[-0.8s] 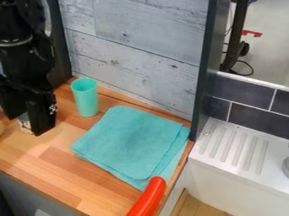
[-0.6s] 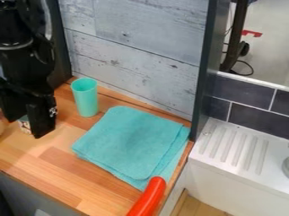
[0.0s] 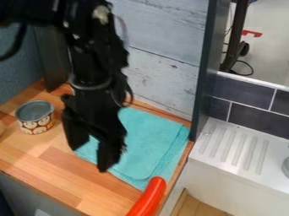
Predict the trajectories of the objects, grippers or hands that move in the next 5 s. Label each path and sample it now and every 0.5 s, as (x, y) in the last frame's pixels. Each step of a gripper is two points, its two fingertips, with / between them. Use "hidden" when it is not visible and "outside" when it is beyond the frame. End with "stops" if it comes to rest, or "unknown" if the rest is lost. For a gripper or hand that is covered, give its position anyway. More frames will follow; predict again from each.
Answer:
red toy sausage: (143, 207) (143, 208) (144, 208) (146, 210) (147, 200) (121, 173) (70, 147) (50, 145) (50, 146) (47, 145) (42, 144)
black robot gripper: (75, 148)/(104, 170) (107, 177)/(136, 200) (121, 194)/(150, 209) (134, 211)/(159, 214) (135, 202)/(154, 213) (108, 173)/(126, 190) (56, 146)/(75, 161) (38, 145)/(54, 157) (39, 146)/(54, 157) (36, 145)/(50, 155) (31, 144)/(46, 154)

